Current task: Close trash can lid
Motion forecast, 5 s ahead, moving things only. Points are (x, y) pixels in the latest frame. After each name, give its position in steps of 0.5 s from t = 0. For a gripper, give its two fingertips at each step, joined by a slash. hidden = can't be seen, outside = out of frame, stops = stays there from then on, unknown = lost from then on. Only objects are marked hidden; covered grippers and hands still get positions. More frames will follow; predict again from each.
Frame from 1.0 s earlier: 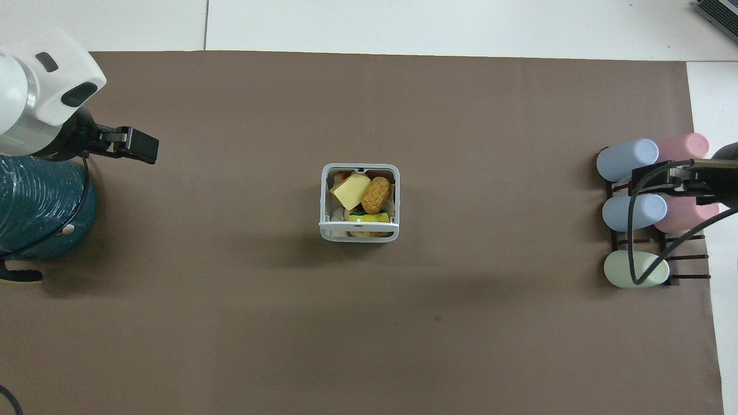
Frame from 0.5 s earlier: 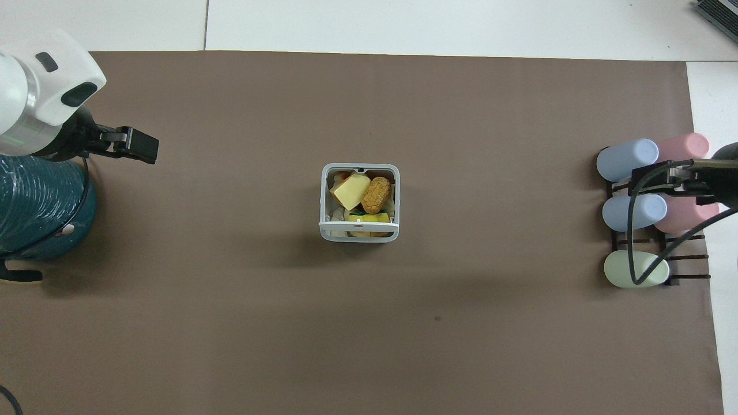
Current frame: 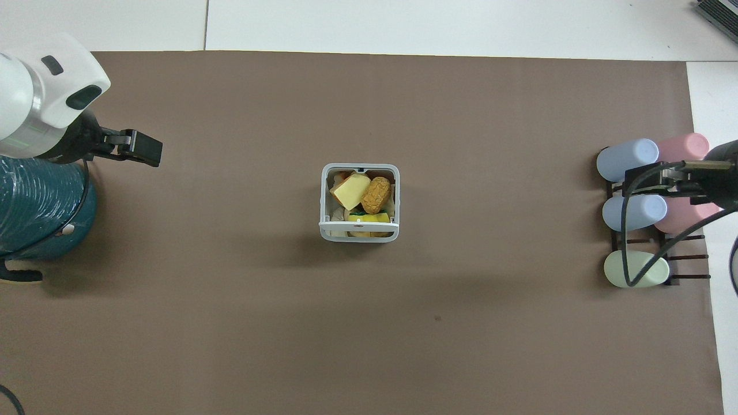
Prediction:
white trash can lid: (360, 231) (360, 231) (360, 231) (360, 231) (360, 231) (360, 216) (360, 207) stops
left gripper: (159, 159)/(161, 148) (187, 172)/(188, 162) (282, 212)/(282, 206) (338, 236)/(338, 231) (367, 232)/(365, 227) (378, 207)/(375, 201) (376, 188)/(373, 183) (371, 178)/(368, 173) (372, 173)/(368, 169) (370, 160)/(366, 153) (317, 137)/(315, 129)
right gripper: (625, 176)/(625, 188) (626, 179)/(626, 191) (629, 192)/(629, 203) stops

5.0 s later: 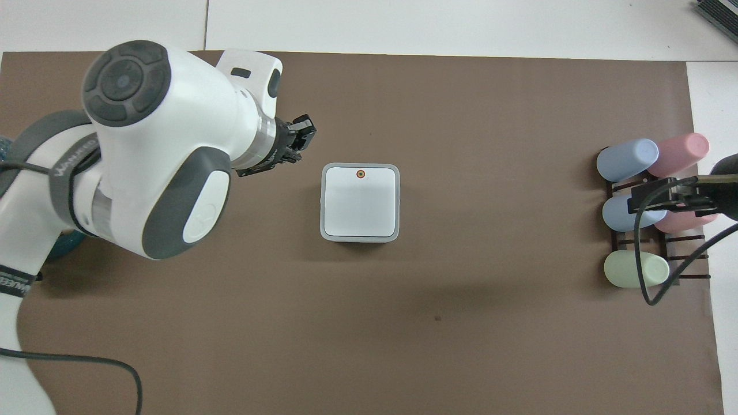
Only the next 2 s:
left gripper: (314, 136)/(311, 128) (195, 148)/(194, 139) (163, 159)/(164, 150) (148, 163)/(149, 154) (156, 157)/(157, 147)

